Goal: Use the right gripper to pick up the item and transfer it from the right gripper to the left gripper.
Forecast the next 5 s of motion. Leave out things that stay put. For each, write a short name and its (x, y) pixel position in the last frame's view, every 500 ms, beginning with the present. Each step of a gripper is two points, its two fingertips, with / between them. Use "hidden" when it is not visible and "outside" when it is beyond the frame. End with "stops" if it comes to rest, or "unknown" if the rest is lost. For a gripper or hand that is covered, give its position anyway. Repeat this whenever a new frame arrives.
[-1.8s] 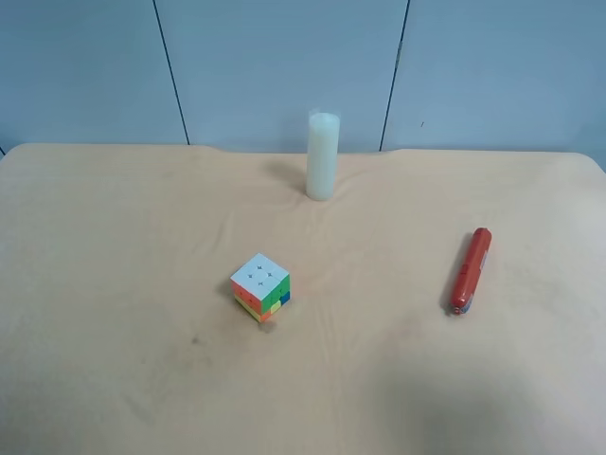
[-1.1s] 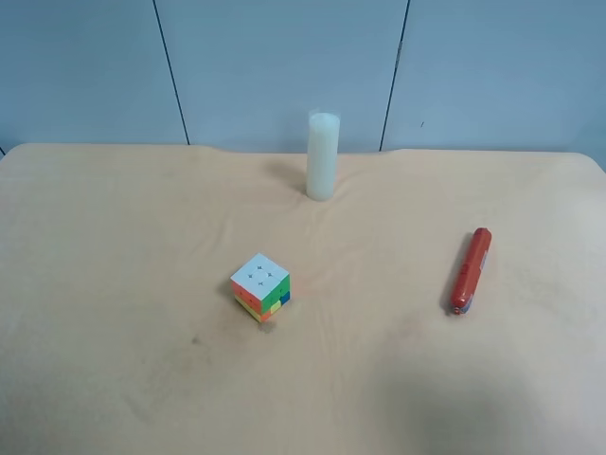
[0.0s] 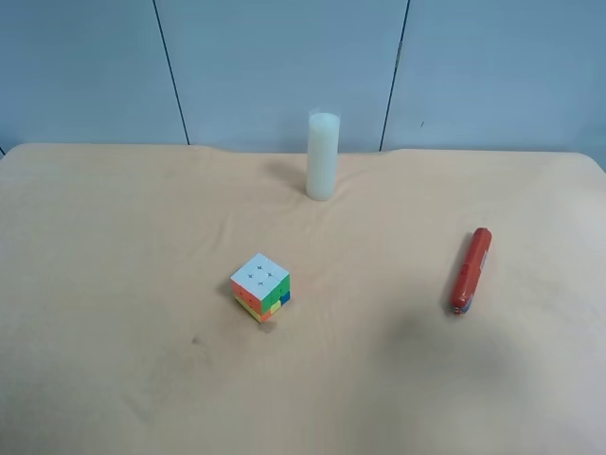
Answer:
right gripper: outside (566, 231)/(604, 261) (492, 235)/(546, 262) (419, 240)/(489, 263) (392, 254)/(463, 275) (390, 258)/(462, 277) (392, 274)/(467, 288) (409, 290)/(489, 298) (427, 306)/(510, 309) (438, 297)/(521, 300) (437, 296)/(517, 300)

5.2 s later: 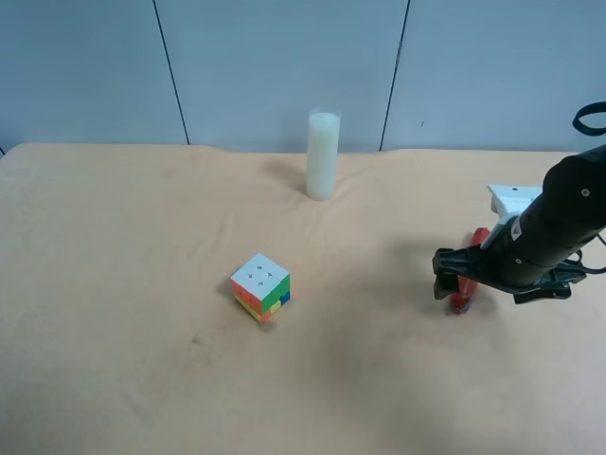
red sausage: (471, 271) (471, 271) (471, 271) (471, 271) (476, 272) (472, 268) (430, 222) (373, 159) (334, 126) (314, 122) (296, 120)
right gripper: (437, 298)/(515, 302) (434, 289)/(511, 296) (431, 295)/(507, 303) (442, 304)/(499, 309) (465, 312)/(487, 312) (466, 306)/(489, 306) (436, 257)/(455, 253) (394, 191)/(408, 181) (363, 151)/(375, 137) (344, 139)/(356, 121) (327, 128)/(339, 106)

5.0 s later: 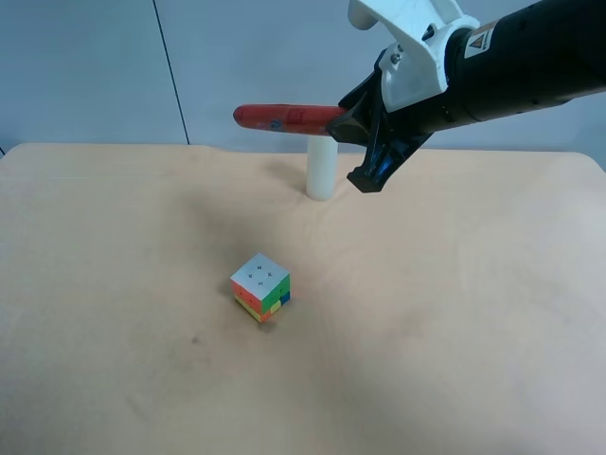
red sausage: (295, 119) (300, 125) (303, 128) stops
left gripper: outside outside outside outside outside outside outside outside (157, 144)/(118, 212) (178, 130)/(149, 201) (218, 110)/(187, 182)

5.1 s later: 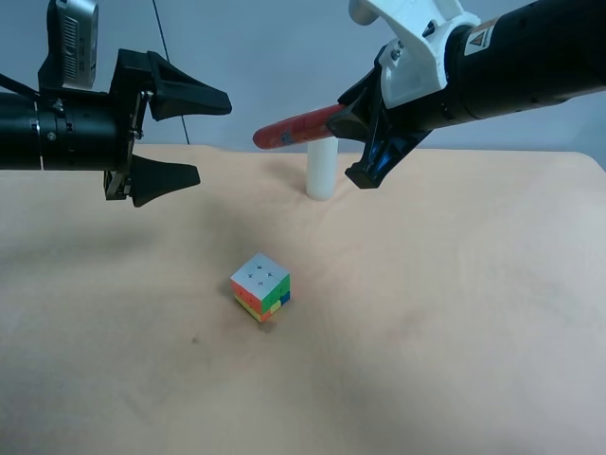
left gripper: (230, 105)/(198, 177) (259, 115)/(220, 180) (289, 113)/(245, 174) (304, 114)/(259, 172) (302, 115)/(255, 170) (305, 110)/(256, 155) (307, 103)/(261, 158) (305, 94)/(266, 167) (301, 90)/(268, 173) (304, 95)/(272, 179) (311, 102)/(281, 187)

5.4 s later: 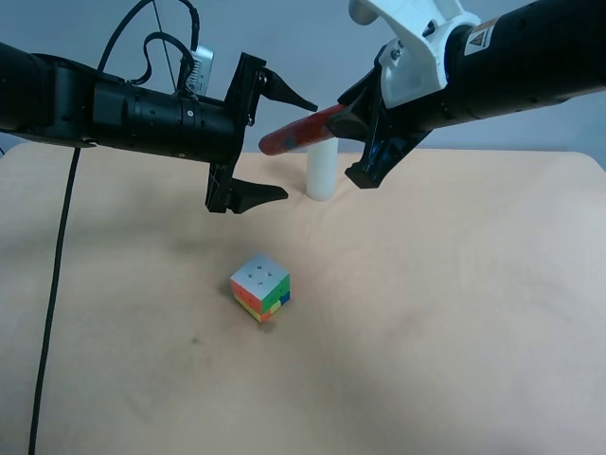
left gripper: (317, 108)/(288, 194) (309, 111)/(279, 194) (307, 112)/(277, 193) (311, 110)/(281, 194) (310, 119)/(292, 180) (309, 127)/(301, 165) stops

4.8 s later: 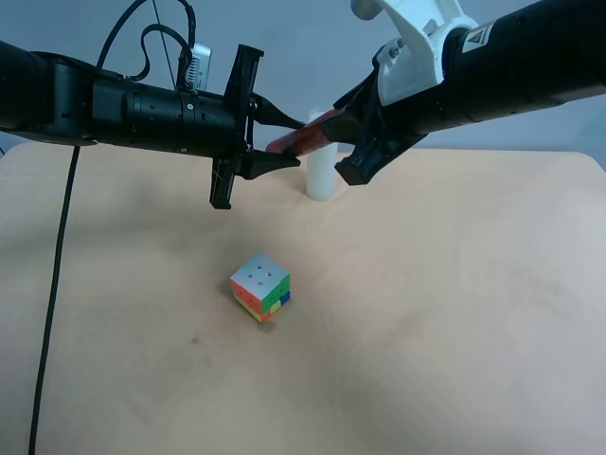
red sausage: (312, 135) (311, 134) (309, 149) (311, 161) (313, 163) (313, 165) (299, 165) (284, 165) (268, 165) (251, 165) (239, 165)
left gripper: (307, 126)/(301, 163) (306, 125)/(301, 161) (306, 135)/(299, 165) (309, 141)/(300, 167) (311, 142)/(301, 168) (312, 143)/(301, 169) (297, 145)/(286, 168) (282, 146)/(272, 168) (265, 146)/(254, 167) (246, 146)/(235, 166) (232, 145)/(222, 165)
right gripper: (322, 127)/(334, 106) (317, 123)/(331, 103) (299, 119)/(329, 100) (287, 111)/(328, 93) (300, 76)/(344, 65) (322, 30)/(366, 26) outside outside outside outside outside

